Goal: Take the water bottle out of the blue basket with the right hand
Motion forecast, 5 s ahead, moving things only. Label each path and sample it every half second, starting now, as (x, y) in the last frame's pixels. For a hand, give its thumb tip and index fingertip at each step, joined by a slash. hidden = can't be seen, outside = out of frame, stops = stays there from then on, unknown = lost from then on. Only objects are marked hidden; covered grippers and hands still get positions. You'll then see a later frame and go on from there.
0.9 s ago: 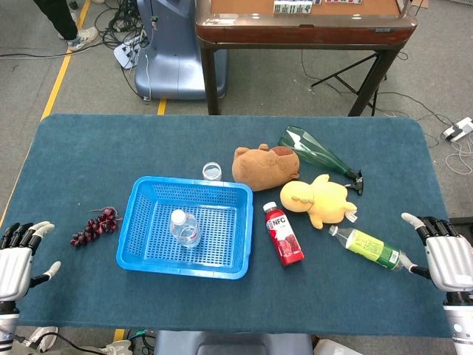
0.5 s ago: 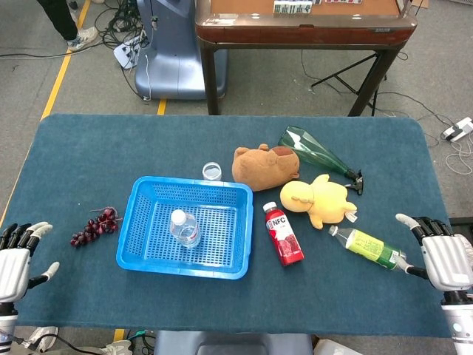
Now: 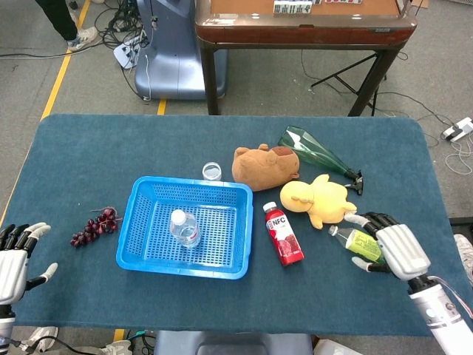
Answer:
clear water bottle with white cap: (185, 229) (185, 229) (185, 229) (185, 229) (185, 226) (196, 211) (255, 194) (311, 217) (321, 234) (322, 244) (316, 243)
left robot hand: (56, 265)/(50, 227) (55, 266)/(49, 229) (54, 268)/(47, 230) (50, 269)/(43, 231) (43, 270)/(35, 233) (44, 271)/(36, 233) (51, 270)/(44, 232) (58, 268)/(53, 231) stops
right robot hand: (353, 259)/(345, 217) (285, 257)/(268, 215) (234, 251)/(216, 200) (200, 250)/(183, 203) (183, 241)/(170, 204) (192, 221)/(183, 189) (249, 206)/(240, 171) (308, 227)/(300, 195) (317, 243)/(308, 213) (327, 250)/(318, 216) (333, 245)/(324, 205)

